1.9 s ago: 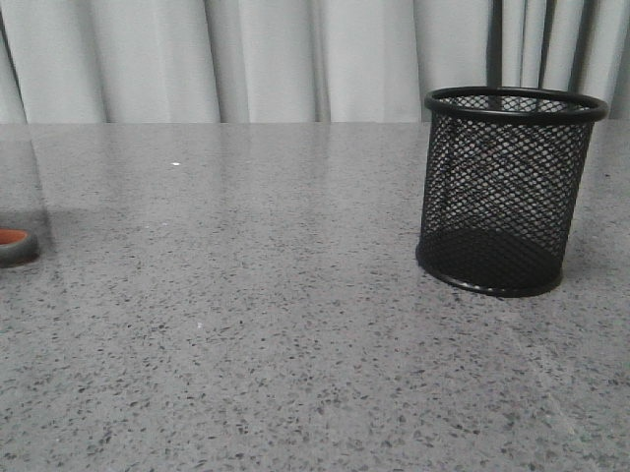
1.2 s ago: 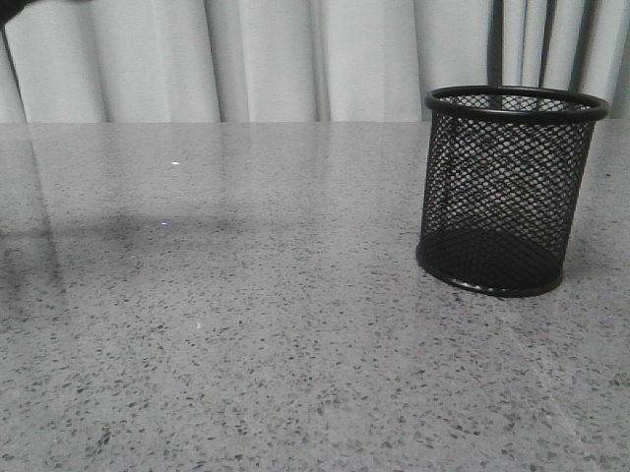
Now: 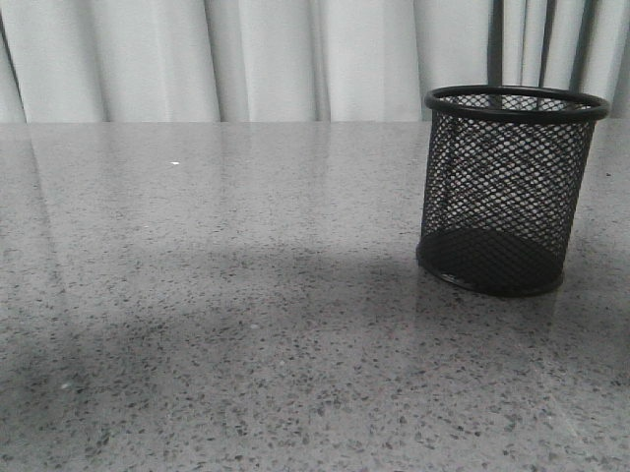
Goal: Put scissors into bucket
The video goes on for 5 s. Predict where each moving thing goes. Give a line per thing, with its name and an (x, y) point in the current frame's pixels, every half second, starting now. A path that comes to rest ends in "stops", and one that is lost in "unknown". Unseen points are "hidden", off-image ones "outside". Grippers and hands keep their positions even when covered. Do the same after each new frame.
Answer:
grey and orange scissors: hidden hidden hidden (547, 81) (551, 101) (553, 110) stops

